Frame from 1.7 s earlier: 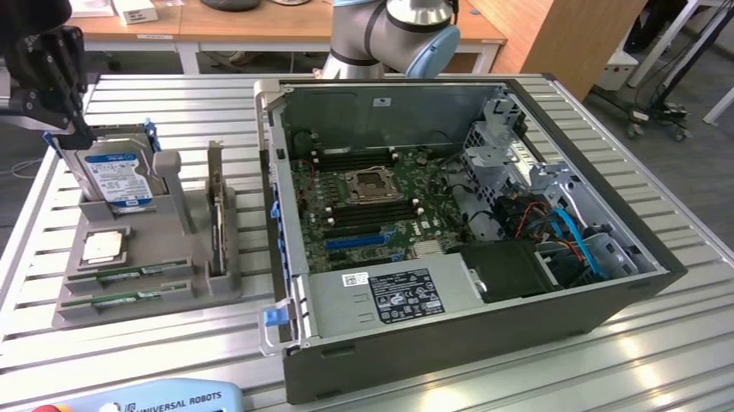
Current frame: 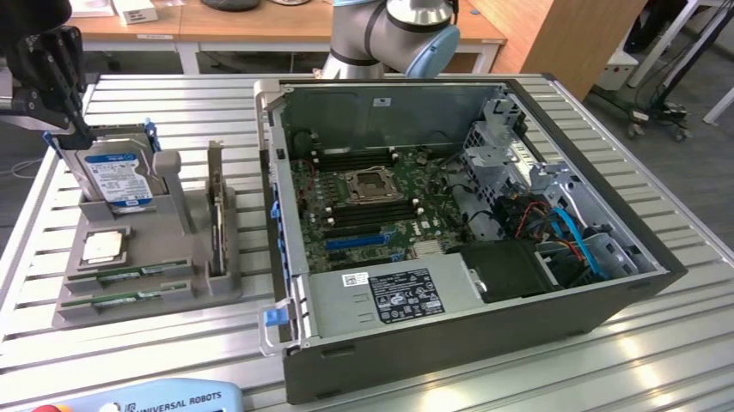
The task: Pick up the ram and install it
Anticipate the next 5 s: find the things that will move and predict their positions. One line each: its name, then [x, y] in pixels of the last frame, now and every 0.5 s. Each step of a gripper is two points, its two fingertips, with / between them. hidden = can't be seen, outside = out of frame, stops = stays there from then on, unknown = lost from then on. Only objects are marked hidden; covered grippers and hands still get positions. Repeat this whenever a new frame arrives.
gripper: [79, 145]/[79, 145] [79, 145]/[79, 145] [80, 145]/[80, 145] [80, 146]/[80, 146] [80, 146]/[80, 146] [81, 144]/[79, 148] [83, 139]/[77, 153] [84, 142]/[78, 155] [87, 146]/[81, 160] [89, 151]/[83, 164] [91, 154]/[85, 168]

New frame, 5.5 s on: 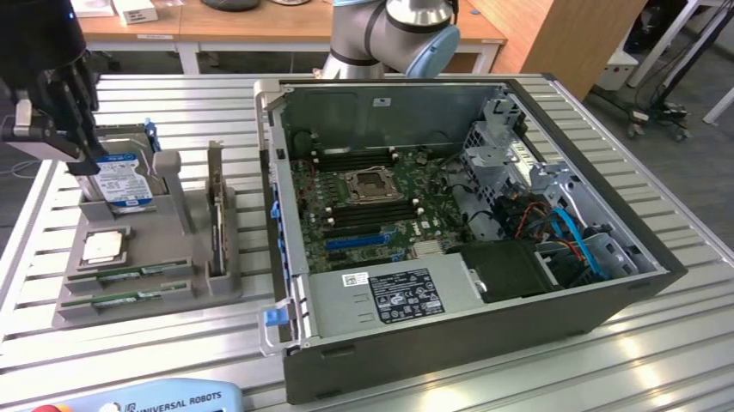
gripper: [93, 158]/[88, 172] [95, 162]/[90, 176] [96, 165]/[91, 179] [98, 168]/[93, 181] [99, 170]/[94, 183] [99, 171]/[94, 184] [100, 173]/[96, 187] [102, 177]/[98, 191] [105, 181]/[100, 195] stops

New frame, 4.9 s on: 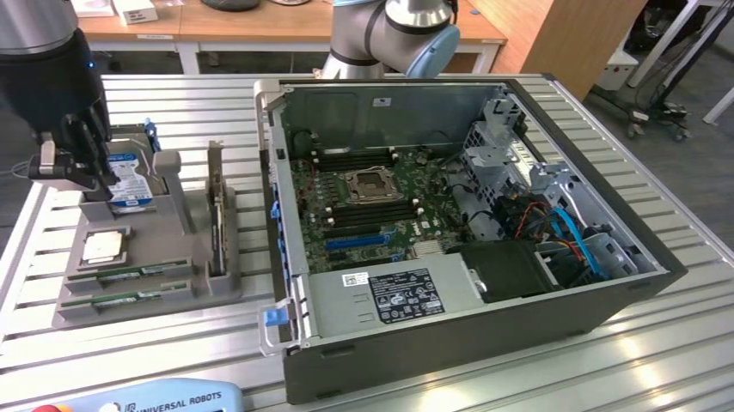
gripper: [105, 185]/[101, 199] [104, 191]/[99, 205] [102, 197]/[98, 212] [101, 203]/[96, 218] [99, 208]/[95, 223] [99, 214]/[94, 230] [102, 219]/[98, 234] [105, 223]/[101, 238] [107, 227]/[103, 242] [109, 230]/[105, 245] [111, 233]/[107, 248]

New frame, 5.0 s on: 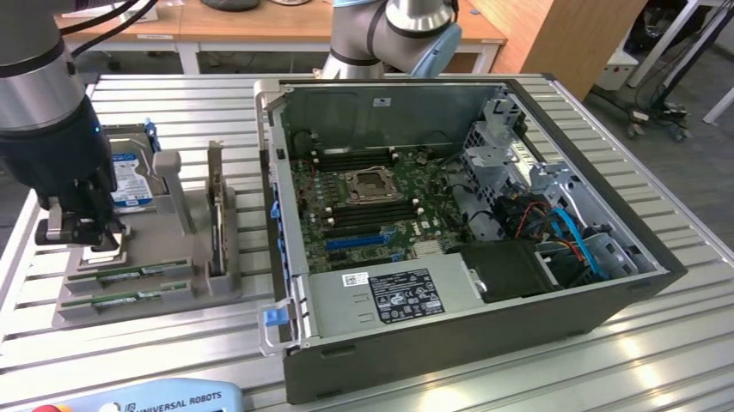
gripper: [111, 233]/[107, 248] [113, 237]/[109, 252] [115, 240]/[111, 255] [116, 242]/[112, 257] [117, 243]/[112, 258] [115, 248]/[111, 263] [115, 252]/[111, 268] [114, 254]/[110, 270] stops

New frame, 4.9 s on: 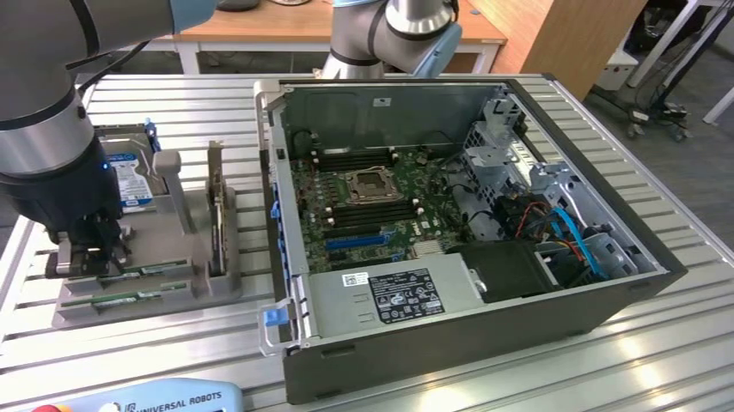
gripper: [117, 258]/[113, 274] [117, 258]/[113, 274] [117, 259]/[112, 275] [117, 261]/[113, 277] [119, 264]/[115, 280] [121, 267]/[117, 282] [123, 269]/[119, 285] stops

